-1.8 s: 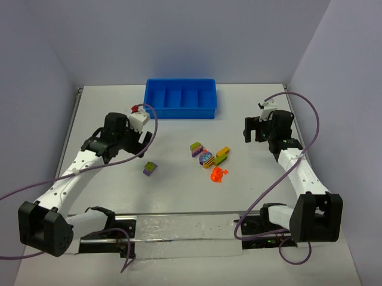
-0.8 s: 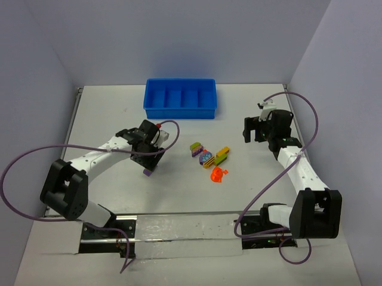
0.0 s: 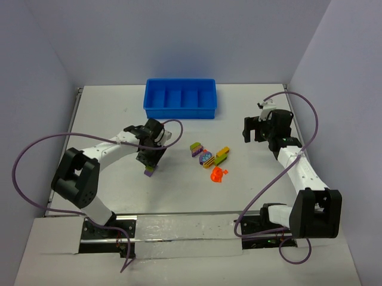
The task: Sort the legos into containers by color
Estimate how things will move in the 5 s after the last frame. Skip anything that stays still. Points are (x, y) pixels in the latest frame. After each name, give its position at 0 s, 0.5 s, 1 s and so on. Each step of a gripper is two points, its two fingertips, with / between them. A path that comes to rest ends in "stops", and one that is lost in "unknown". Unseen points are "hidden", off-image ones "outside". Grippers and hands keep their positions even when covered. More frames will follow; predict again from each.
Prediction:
small lime green square brick: (150, 166) (150, 167) (155, 141) (168, 137) (173, 141) (174, 142) (167, 136) (149, 112) hidden hidden hidden
plain purple rectangular brick: (150, 169) (150, 170) (157, 142) (173, 139) (179, 144) (180, 145) (183, 143) (200, 127) (211, 113) (213, 108) (215, 101)
robot's left gripper: (147, 165)/(155, 169) (146, 166)/(153, 170) (153, 143)/(157, 145) (170, 137)/(171, 141) (174, 141)/(174, 145) (174, 141)/(175, 146) (174, 141)/(174, 145) (142, 112)/(145, 113) (149, 92)/(155, 92) (151, 86)/(156, 86) (150, 87)/(157, 87)
robot's right gripper: (243, 133)/(262, 129) (243, 133)/(262, 129) (231, 129)/(247, 123) (197, 134)/(202, 120) (182, 143)/(185, 131) (179, 144)/(180, 136) (180, 144)/(180, 138) (204, 122)/(207, 119) (212, 108)/(217, 106) (213, 104)/(218, 102) (214, 102)/(220, 100)

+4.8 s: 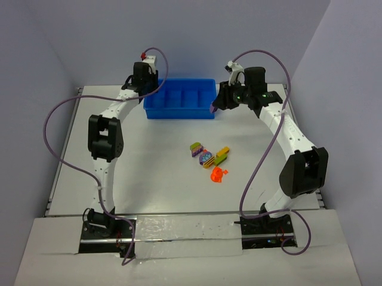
plain purple rectangular brick: (214, 107) (217, 93) (220, 84) hidden hidden hidden (203, 95) stops
robot's left gripper: (152, 86)/(158, 87) (146, 83)/(161, 84) (140, 67)/(159, 68) (134, 80)/(152, 80) (133, 82)/(150, 82) (135, 83)/(152, 83) (152, 100)/(163, 109) (179, 119)/(178, 136) (194, 145)/(196, 159) (191, 139)/(199, 151) (193, 143)/(199, 153)
robot's right gripper: (213, 104)/(219, 102) (215, 99)/(221, 97) (217, 75)/(224, 73) (205, 80)/(212, 78) (202, 82)/(209, 81) (198, 83)/(212, 80) (197, 82)/(215, 77) (216, 118)/(232, 113) (231, 123)/(249, 120) (232, 123)/(249, 120) (230, 124)/(246, 122)

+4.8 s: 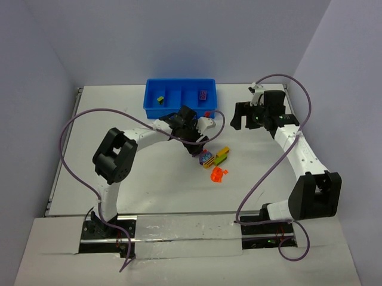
lime green rounded brick: hidden hidden hidden hidden hidden hidden hidden hidden (195, 126) (188, 140) (183, 139)
purple brick with orange pattern: (198, 151) (197, 148) (192, 139) (190, 125) (191, 123) hidden hidden hidden (198, 131) (192, 145) (191, 145)
robot's left gripper: (193, 142)/(200, 153) (192, 146)/(196, 152) (187, 140)/(192, 147) (185, 120)/(192, 125) (187, 120)/(194, 125) (188, 120)/(195, 124) (188, 120)/(196, 124) (187, 120)/(200, 130) (173, 125)/(175, 133) (182, 129)/(184, 137) (185, 135)/(187, 140)
robot's right gripper: (231, 123)/(248, 121) (228, 123)/(244, 123) (222, 122)/(236, 122) (201, 122)/(212, 124) (194, 117)/(203, 122) (193, 117)/(200, 122) (192, 117)/(196, 121) (192, 118)/(195, 120) (198, 127)/(199, 125) (191, 142)/(192, 138) (189, 142)/(189, 138)

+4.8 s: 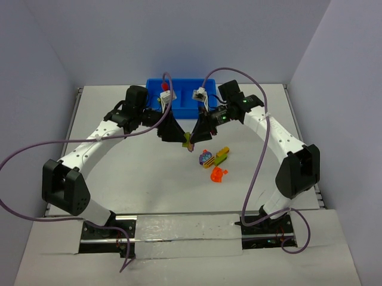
lime green rounded brick: (186, 140) (177, 137) (164, 120) (153, 94) (154, 87) (156, 91) (158, 95) stops
purple brick with orange pattern: (191, 145) (192, 144) (197, 141) (204, 132) (207, 124) (211, 114) (212, 97) (207, 83) (204, 89) (202, 92) (202, 92)
robot's left gripper: (185, 134)/(187, 140) (185, 137)/(186, 139) (160, 123)/(162, 126) (147, 84)/(153, 85) (149, 82)/(154, 82) (148, 81)/(159, 83) (140, 72)/(158, 75) (128, 72)/(147, 73) (131, 81)/(149, 81) (133, 82)/(150, 83) (142, 95)/(157, 98)
robot's right gripper: (190, 142)/(190, 138) (189, 143)/(189, 139) (198, 140)/(199, 136) (203, 127)/(206, 124) (206, 121)/(210, 118) (210, 112)/(215, 110) (214, 78)/(221, 76) (205, 81)/(211, 80) (203, 82)/(209, 81) (198, 82)/(211, 80) (199, 80)/(217, 75)

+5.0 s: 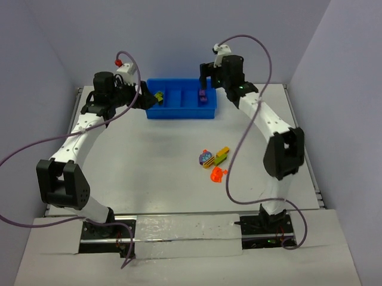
purple rounded brick with blue flower: (205, 157) (205, 157) (205, 157) (205, 157) (205, 157) (206, 157) (201, 147) (202, 127) (202, 107) stops
yellow brick with black stripes: (209, 163) (209, 163) (209, 163) (209, 163) (209, 163) (208, 163) (203, 153) (200, 133) (197, 112) stops
robot's left gripper: (143, 96)/(158, 100) (149, 106)/(162, 110) (146, 105)/(160, 109) (143, 103)/(158, 108) (142, 104)/(157, 108) (140, 104)/(155, 107) (143, 115)/(156, 117) (156, 117)/(166, 119) (178, 113)/(189, 116) (185, 110)/(197, 112) (189, 108)/(195, 109)
robot's right gripper: (200, 80)/(219, 75) (210, 132)/(224, 122) (198, 155)/(212, 145) (195, 162)/(209, 151) (197, 164)/(211, 153) (200, 163)/(211, 155) (191, 142)/(203, 138) (196, 102)/(208, 109) (194, 102)/(205, 112) (193, 102)/(203, 113) (191, 103)/(201, 114)

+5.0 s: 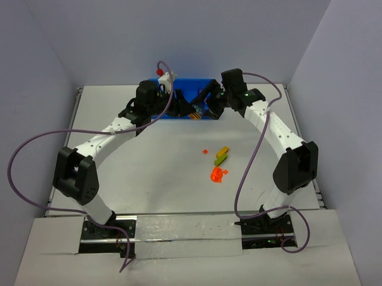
purple rounded brick with blue flower: (200, 109) (206, 105) (209, 102) hidden hidden hidden hidden (205, 100) stops
yellow brick with black stripes: (195, 114) (193, 118) (185, 116) (169, 105) (169, 103) (168, 99) (172, 88) (174, 80) hidden (188, 95) (190, 104)
robot's left gripper: (189, 108)/(195, 109) (191, 110)/(195, 110) (187, 116)/(192, 116) (163, 98)/(168, 99) (163, 96)/(169, 97) (163, 93)/(169, 94) (164, 84)/(169, 84) (177, 75)/(183, 76) (184, 83)/(189, 85) (182, 79)/(192, 82) (181, 74)/(195, 80)
robot's right gripper: (191, 103)/(201, 114) (193, 103)/(202, 114) (206, 92)/(216, 103) (196, 81)/(211, 82) (197, 89)/(210, 88) (196, 90)/(211, 89) (193, 87)/(212, 85) (227, 63)/(251, 64) (226, 102)/(247, 100) (223, 111)/(243, 105) (224, 133)/(240, 122)

